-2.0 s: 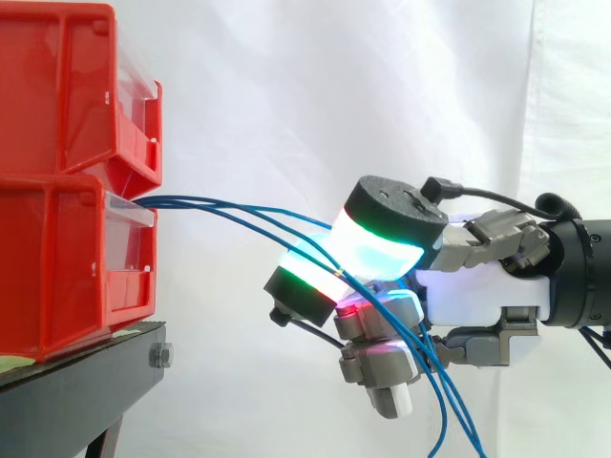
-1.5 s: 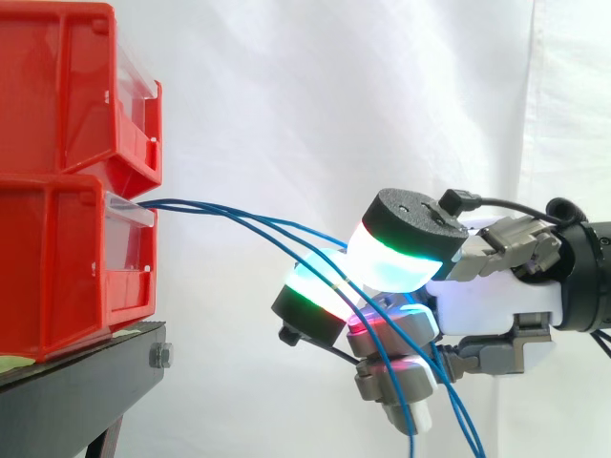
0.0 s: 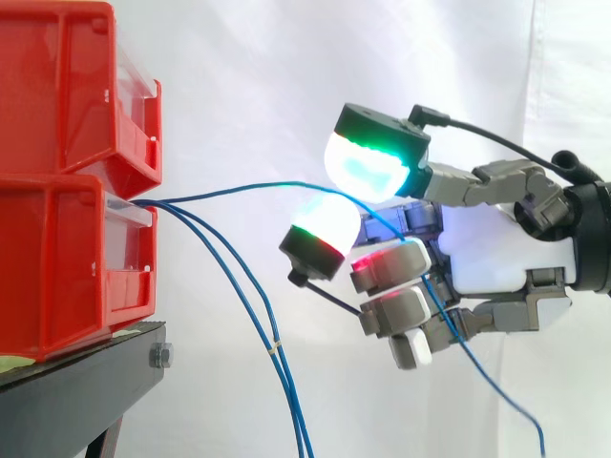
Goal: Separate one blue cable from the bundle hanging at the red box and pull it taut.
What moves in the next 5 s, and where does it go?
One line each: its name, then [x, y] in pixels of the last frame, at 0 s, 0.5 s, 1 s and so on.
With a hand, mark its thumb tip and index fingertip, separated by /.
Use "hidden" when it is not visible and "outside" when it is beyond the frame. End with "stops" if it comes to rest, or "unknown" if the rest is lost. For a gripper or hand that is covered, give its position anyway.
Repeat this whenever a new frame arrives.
blue cable: [394, 232] [382, 234] [363, 239] [361, 252] [362, 260] [361, 257] [363, 253] [366, 248] stops
five-fingered robot hand: [358, 192]/[337, 204] [361, 188]/[341, 219] [358, 211]/[346, 242] [364, 227]/[350, 260] [365, 255]/[351, 268] [365, 250]/[350, 264] [364, 246]/[350, 259] [367, 239]/[350, 252] [372, 235]/[350, 252] stops

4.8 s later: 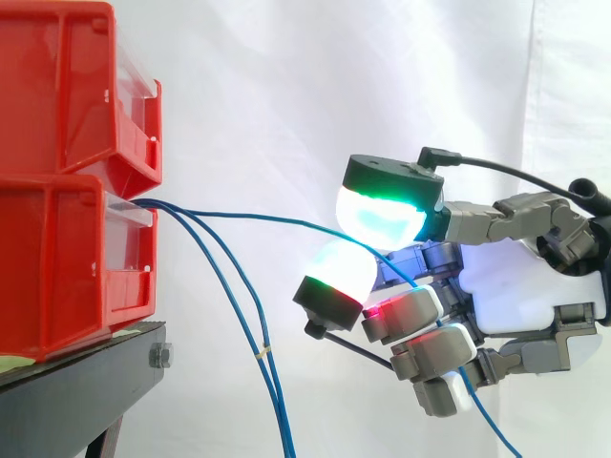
blue cable: [368, 247] [368, 247] [367, 251] [366, 255] [358, 281] [345, 316] [369, 260] [373, 263] [366, 277] [373, 285] [380, 269]
blue cable with tape marker: [259, 302] [258, 302] [257, 303] [257, 303] [259, 302] [262, 302] [246, 302] [248, 302] [253, 304] [261, 301] [243, 301]
blue cable with tape marker: [240, 311] [239, 311] [238, 311] [237, 311] [239, 311] [239, 311] [220, 312] [221, 312] [226, 312] [236, 311] [221, 313]
five-fingered robot hand: [373, 239]/[351, 252] [376, 235]/[351, 252] [375, 241]/[352, 256] [373, 246]/[352, 259] [387, 282]/[368, 293] [410, 326]/[389, 339] [382, 254]/[359, 265] [383, 256]/[361, 267] [403, 277]/[382, 288] [460, 291]/[442, 305] [479, 287]/[455, 296]

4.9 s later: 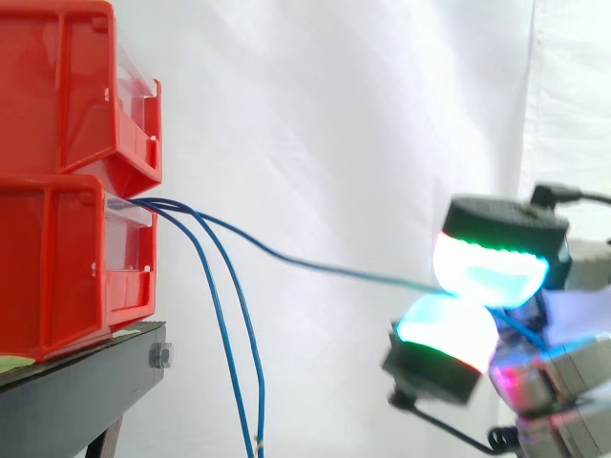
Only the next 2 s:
blue cable: [374, 278] [402, 234] [419, 208] stops
five-fingered robot hand: [481, 297]/[458, 306] [468, 247]/[444, 257] [460, 218]/[435, 228] stops

